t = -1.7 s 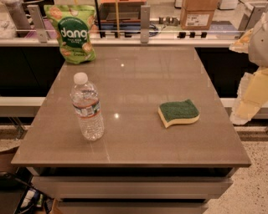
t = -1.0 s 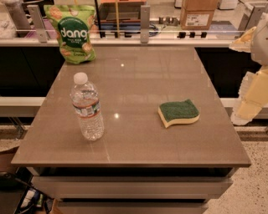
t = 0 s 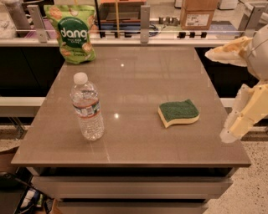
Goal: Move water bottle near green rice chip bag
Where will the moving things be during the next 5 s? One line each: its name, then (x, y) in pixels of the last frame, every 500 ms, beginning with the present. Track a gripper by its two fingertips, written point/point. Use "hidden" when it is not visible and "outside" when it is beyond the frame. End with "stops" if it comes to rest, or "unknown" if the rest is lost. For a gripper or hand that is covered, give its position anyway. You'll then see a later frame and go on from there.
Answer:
robot gripper with yellow fingers: (206, 55)/(224, 138) (189, 60)/(203, 146) (177, 64)/(179, 146) (167, 67)/(153, 143) (153, 65)/(131, 138) (138, 62)/(111, 132) (125, 61)/(96, 128) (115, 62)/(84, 127) (109, 69)/(76, 133) (104, 76)/(72, 134) (97, 81)/(70, 127)

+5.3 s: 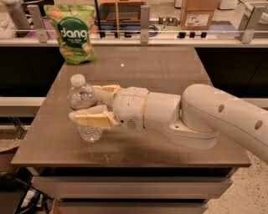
clear plastic water bottle: (85, 109) (84, 109) (81, 110) (80, 102) (80, 82) (85, 56) (95, 37) (100, 28) (99, 27) (98, 29) (96, 32)
robot gripper with yellow fingers: (85, 90)/(70, 116) (82, 90)/(69, 114) (79, 91)/(67, 114) (78, 82)/(66, 105) (78, 62)/(65, 84) (84, 39)/(71, 57) (94, 23)/(82, 36) (99, 16)/(88, 25) (98, 15)/(88, 23) (97, 18)/(86, 25) (96, 21)/(85, 28)

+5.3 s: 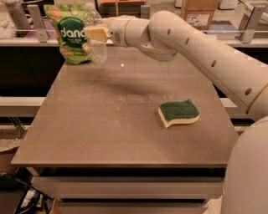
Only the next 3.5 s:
clear plastic water bottle: (95, 34) (95, 38) (94, 41) (93, 45) (94, 48) stops
robot gripper with yellow fingers: (95, 23)/(85, 29) (94, 26)/(85, 34) (93, 30)/(83, 38) (91, 33)/(82, 42) (92, 36)/(83, 45) (93, 38)/(83, 46) stops

